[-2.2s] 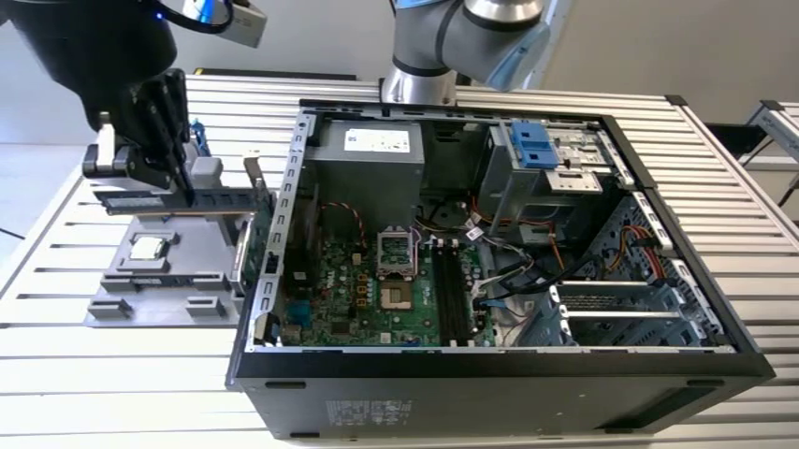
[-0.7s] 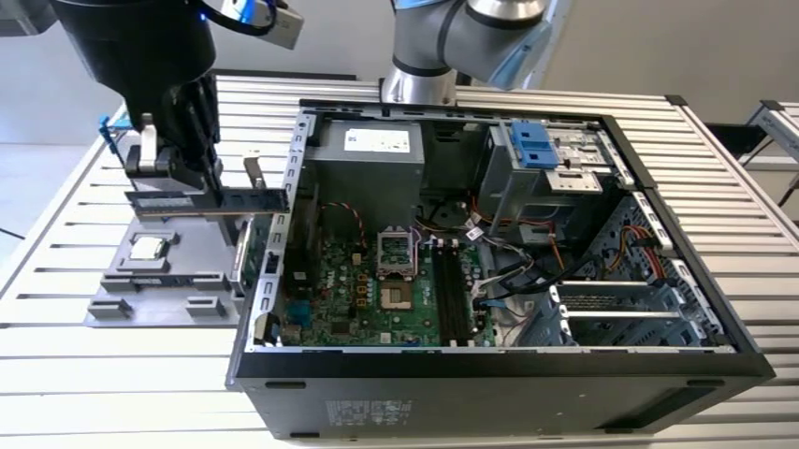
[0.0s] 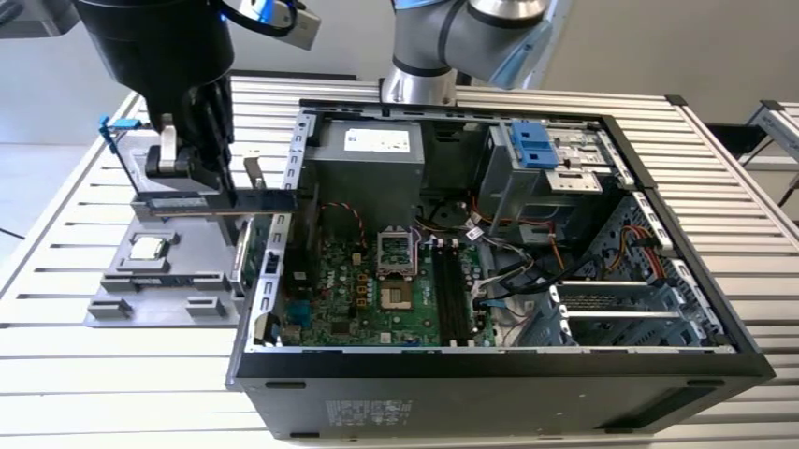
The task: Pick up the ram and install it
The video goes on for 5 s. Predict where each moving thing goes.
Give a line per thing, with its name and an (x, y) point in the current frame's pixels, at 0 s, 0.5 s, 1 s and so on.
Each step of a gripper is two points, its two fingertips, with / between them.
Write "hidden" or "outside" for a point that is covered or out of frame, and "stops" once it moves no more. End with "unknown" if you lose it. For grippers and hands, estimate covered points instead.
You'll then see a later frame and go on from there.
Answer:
RAM stick: (217, 202) (226, 202) (233, 202) (237, 203) (237, 203) (238, 203) (241, 203) (246, 203) (250, 203) (254, 203) (257, 203)
gripper: (224, 202)/(224, 202) (232, 202)/(232, 202) (237, 202)/(237, 202) (242, 202)/(242, 202) (242, 202)/(242, 202) (242, 202)/(242, 202) (246, 202)/(246, 202) (250, 202)/(250, 202) (254, 202)/(254, 202) (258, 202)/(258, 202) (261, 202)/(261, 202)

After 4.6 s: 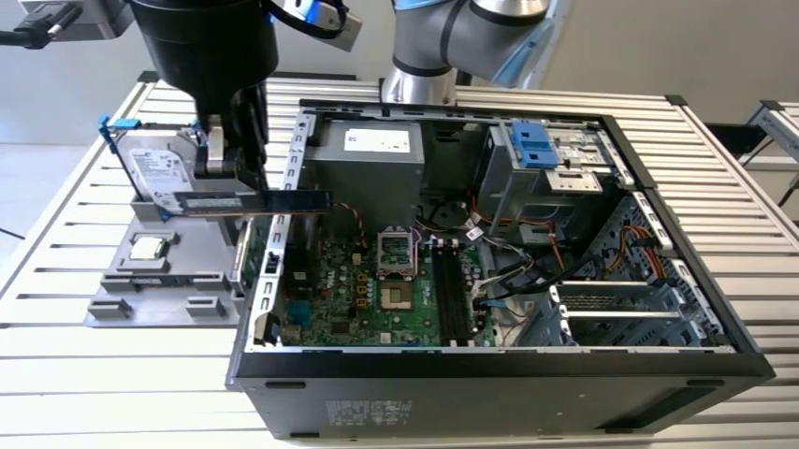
RAM stick: (255, 203) (257, 203) (260, 203) (263, 203) (266, 203) (271, 203) (276, 203) (281, 203) (287, 203) (294, 203) (301, 203)
gripper: (258, 202)/(258, 202) (261, 202)/(261, 202) (263, 202)/(263, 202) (265, 202)/(265, 202) (269, 202)/(269, 202) (274, 202)/(274, 202) (279, 202)/(279, 202) (285, 202)/(285, 202) (290, 202)/(290, 202) (296, 203)/(296, 203) (305, 203)/(305, 203)

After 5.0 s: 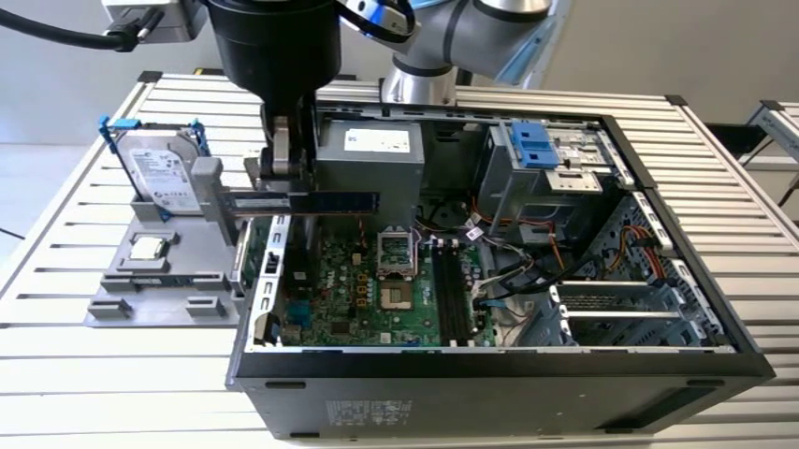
RAM stick: (301, 203) (309, 203) (316, 203) (323, 203) (331, 203) (339, 203) (347, 203) (356, 203) (365, 203) (374, 203) (383, 203)
gripper: (305, 203)/(305, 203) (311, 203)/(311, 203) (319, 203)/(319, 203) (326, 203)/(326, 203) (332, 203)/(332, 203) (340, 203)/(340, 203) (348, 203)/(348, 203) (358, 204)/(358, 204) (367, 204)/(367, 204) (376, 204)/(376, 204) (385, 204)/(385, 204)

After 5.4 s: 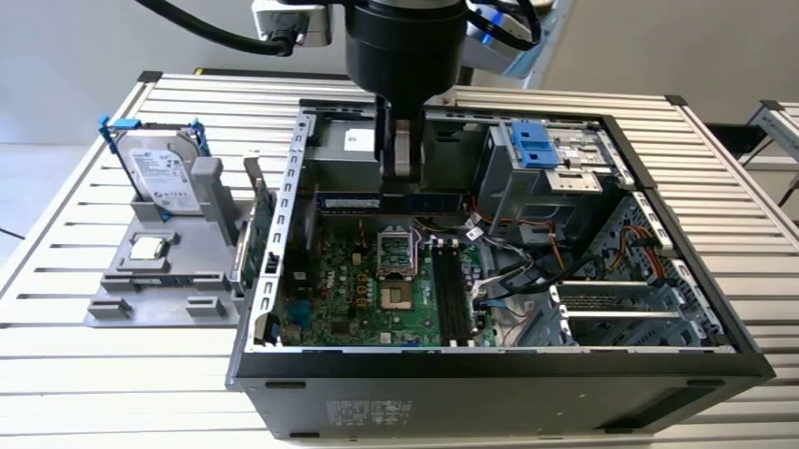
RAM stick: (391, 203) (399, 203) (406, 203) (414, 203) (422, 203) (430, 204) (438, 205) (445, 205) (452, 205) (461, 205) (470, 205)
gripper: (391, 204)/(391, 204) (399, 204)/(399, 204) (407, 204)/(407, 204) (415, 205)/(415, 205) (422, 205)/(422, 205) (430, 205)/(430, 205) (437, 205)/(437, 205) (444, 205)/(444, 205) (451, 205)/(451, 205) (461, 206)/(461, 206) (470, 206)/(470, 206)

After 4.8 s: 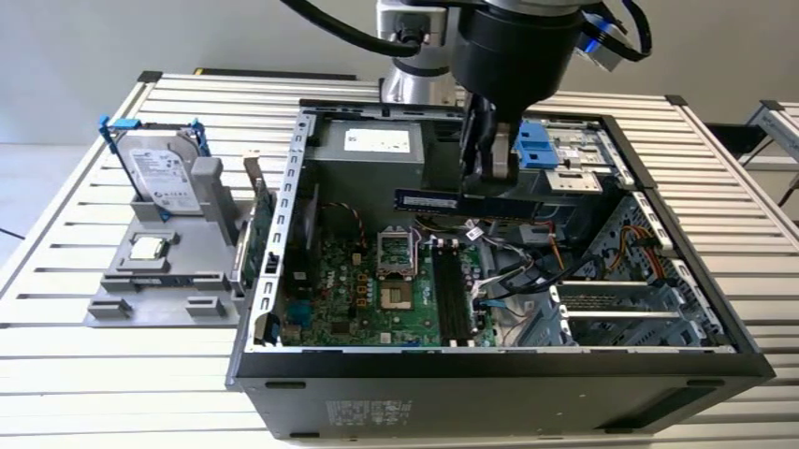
RAM stick: (467, 205) (475, 205) (482, 206) (488, 206) (494, 206) (499, 206) (506, 206) (512, 206) (518, 206) (524, 206) (526, 206)
gripper: (467, 206)/(467, 206) (475, 206)/(475, 206) (480, 206)/(480, 206) (486, 206)/(486, 206) (493, 206)/(493, 206) (498, 206)/(498, 206) (504, 206)/(504, 206) (511, 206)/(511, 206) (518, 206)/(518, 206) (524, 206)/(524, 206) (525, 206)/(525, 206)

